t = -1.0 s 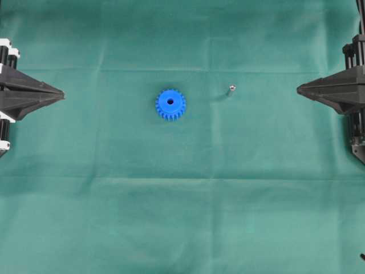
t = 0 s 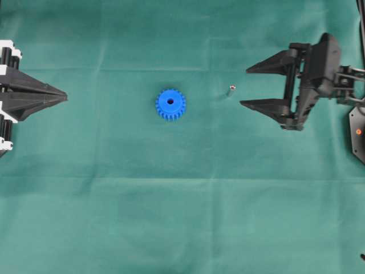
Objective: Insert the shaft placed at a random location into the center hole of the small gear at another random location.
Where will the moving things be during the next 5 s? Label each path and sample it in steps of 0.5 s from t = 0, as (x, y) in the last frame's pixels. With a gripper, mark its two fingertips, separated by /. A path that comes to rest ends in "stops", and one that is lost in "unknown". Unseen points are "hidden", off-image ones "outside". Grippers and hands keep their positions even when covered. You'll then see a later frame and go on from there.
small metal shaft: (231, 91) (231, 91) (231, 91) (232, 88) (235, 83) (232, 81) (215, 85) (184, 90) (178, 93) (172, 95) (170, 97)
robot's right gripper: (242, 104)/(248, 69) (232, 101)/(239, 70) (228, 99)/(236, 70) (230, 89)/(231, 84) (232, 85)/(233, 80) (237, 79)/(238, 74) (215, 85)/(216, 80) (177, 92)/(178, 86) (166, 90)/(166, 85) (166, 95)/(167, 90) (167, 100)/(167, 95)

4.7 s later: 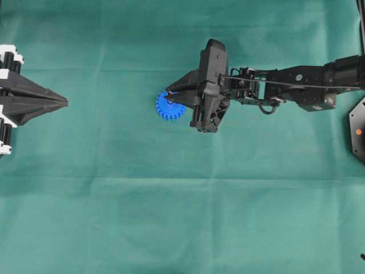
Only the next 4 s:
robot's right gripper: (166, 98)/(167, 93) (167, 101)/(168, 96) (168, 103)/(168, 98) (167, 108)/(169, 93) (164, 114)/(169, 81) (171, 109)/(176, 75) (207, 112)/(211, 76) (222, 113)/(226, 77) (222, 113)/(226, 77)

